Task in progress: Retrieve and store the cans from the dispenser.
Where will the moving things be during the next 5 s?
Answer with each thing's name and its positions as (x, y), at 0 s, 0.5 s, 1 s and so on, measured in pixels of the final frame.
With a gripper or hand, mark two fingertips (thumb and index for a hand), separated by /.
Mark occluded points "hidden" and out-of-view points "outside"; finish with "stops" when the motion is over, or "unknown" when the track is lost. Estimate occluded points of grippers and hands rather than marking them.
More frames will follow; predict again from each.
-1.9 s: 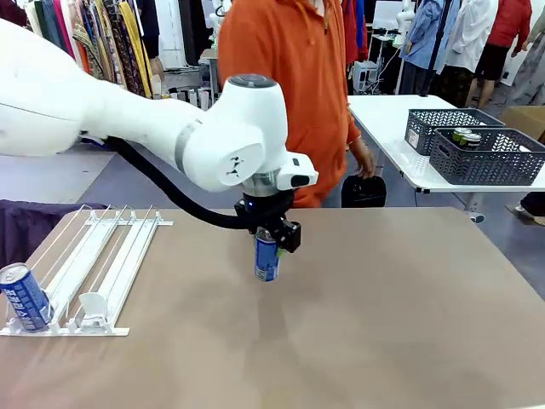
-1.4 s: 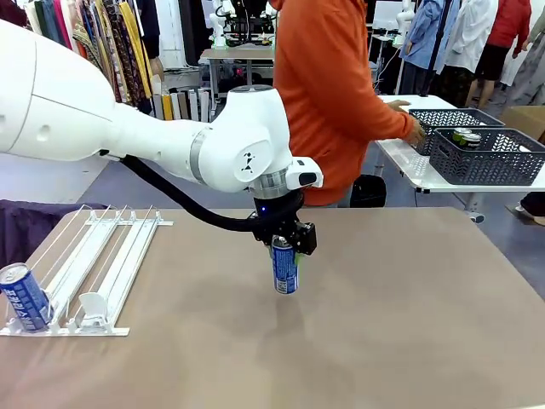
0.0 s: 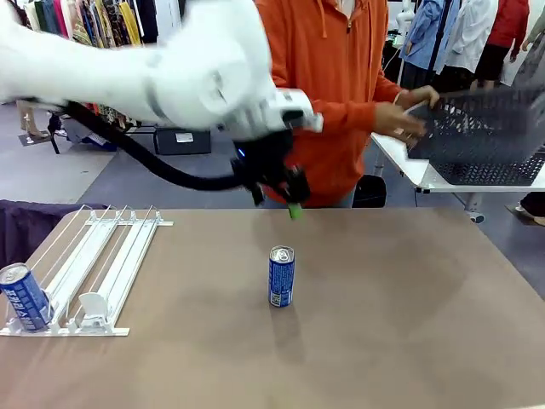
blue drink can: (281, 276) (281, 276) (281, 276) (281, 276) (281, 276) (281, 276) (281, 276) (281, 276) (281, 276) (310, 256) (396, 235)
dark gray plastic basket: (480, 125) (467, 194) (457, 251) (461, 255) stops
human hand on the left: (422, 124)/(424, 135) (407, 160)/(406, 180) (396, 190)/(392, 216) (389, 191)/(385, 216) (331, 190)/(333, 204) (257, 214)/(253, 225) (237, 215)/(229, 225) (257, 218)/(246, 229) (283, 247)/(270, 262) (326, 247)/(316, 262) (407, 220)/(413, 235)
human hand on the right: (423, 104)/(433, 106) (430, 151)/(443, 159) (437, 190)/(451, 202) (436, 192)/(452, 201) (402, 190)/(427, 194) (350, 205)/(363, 213) (333, 210)/(341, 220) (344, 210)/(351, 220) (361, 210)/(368, 220) (381, 211)/(388, 221) outside
robot's left gripper: (297, 221)/(263, 208) (129, 148)/(105, 158) outside outside outside outside outside (22, 251)/outside (19, 249)/outside (34, 270)/outside (39, 288)/outside

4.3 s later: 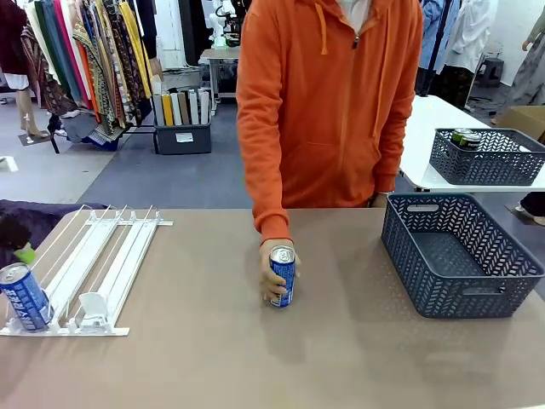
blue drink can: (281, 276) (362, 243) (448, 222) stops
blue drink can: (26, 297) (26, 297) (26, 297) (24, 293) (22, 290) (19, 286) (13, 274) (6, 262) (28, 254) (161, 260) (268, 263)
human hand on the left: (299, 264)/(285, 282) (375, 231)/(374, 246) (456, 204)/(471, 219) (374, 208)/(382, 221) (293, 211)/(293, 223) (229, 214)/(223, 225) (232, 213)/(226, 224) (234, 213)/(228, 224) (237, 213)/(232, 224) (241, 215)/(235, 226) (246, 217)/(240, 229)
human hand on the right: (371, 210)/(378, 220) outside outside outside outside (332, 211)/(339, 220) (333, 209)/(340, 218) (335, 207)/(341, 215) (337, 206)/(344, 213) (344, 206)/(351, 215) (352, 207)/(359, 217)
robot's left gripper: (30, 261)/outside (37, 282)/outside (40, 291)/outside (35, 291)/outside (31, 293)/(5, 293) (22, 275)/outside outside outside outside (201, 243)/(177, 238) (277, 266)/(258, 252)

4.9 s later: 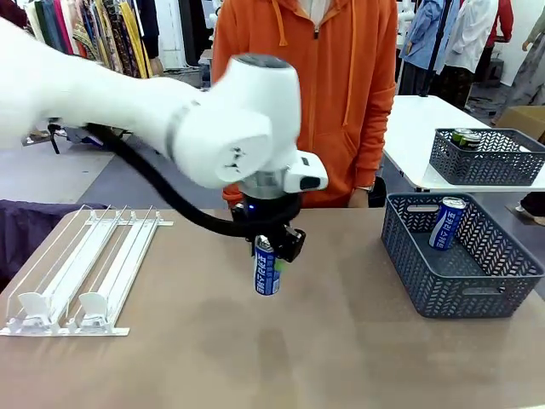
blue drink can: (267, 265) (271, 259) (285, 262) (285, 268) (286, 270) (286, 270) (320, 250) (408, 225) (423, 235) stops
human hand on the left: (244, 217)/(238, 228) (253, 218)/(247, 229) (256, 219)/(250, 230) (258, 219)/(252, 230) (267, 214)/(261, 224) (302, 205)/(294, 213) (331, 230)/(323, 245) (415, 200)/(422, 217) (398, 194)/(401, 205) (346, 180)/(341, 190) (310, 194)/(304, 204)
human hand on the right: (350, 207)/(357, 216) (358, 208)/(365, 217) (360, 209)/(367, 218) (359, 209)/(366, 218) (358, 210)/(365, 219) (358, 209)/(365, 218) (361, 207)/(368, 216) (369, 204)/(376, 211) (362, 205)/(369, 213) (359, 206)/(367, 214) (368, 205)/(378, 211)
robot's left gripper: (278, 266)/(257, 253) (285, 259)/(265, 247) (296, 263)/(275, 254) (295, 270)/(275, 261) (302, 253)/(269, 239) (223, 173)/(183, 173) (4, 186)/outside outside outside stops

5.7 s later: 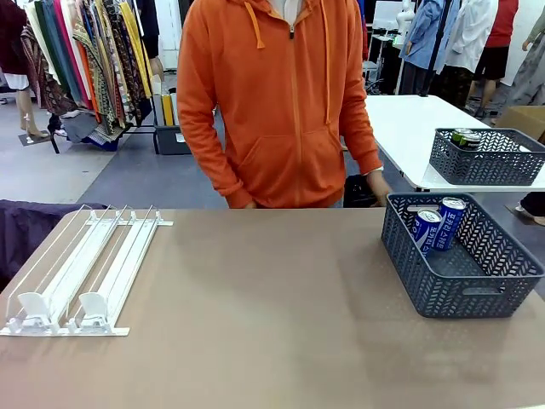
blue drink can: (447, 223) (447, 223) (453, 184) (465, 112) (467, 84) hidden hidden hidden (449, 130) stops
blue drink can: (423, 235) (423, 234) (430, 192) (443, 114) (448, 83) hidden hidden hidden (433, 127) stops
dark gray plastic basket: (460, 254) (460, 253) (470, 206) (482, 121) (472, 96) (454, 131) stops
human hand on the left: (259, 213)/(253, 223) (346, 196)/(344, 212) (416, 168)/(420, 192) (455, 108)/(460, 122) (467, 91)/(470, 102) (433, 126)/(440, 134) (345, 163)/(347, 172) (258, 199)/(255, 210) (209, 221)/(203, 232) (219, 221)/(213, 232) (230, 221)/(224, 232)
human hand on the right: (381, 204)/(393, 207) (439, 187)/(454, 193) (443, 154)/(454, 163) (429, 94)/(439, 98) (414, 78)/(427, 73) outside outside outside (329, 209)/(336, 218) (329, 207)/(336, 214) (329, 205)/(336, 210)

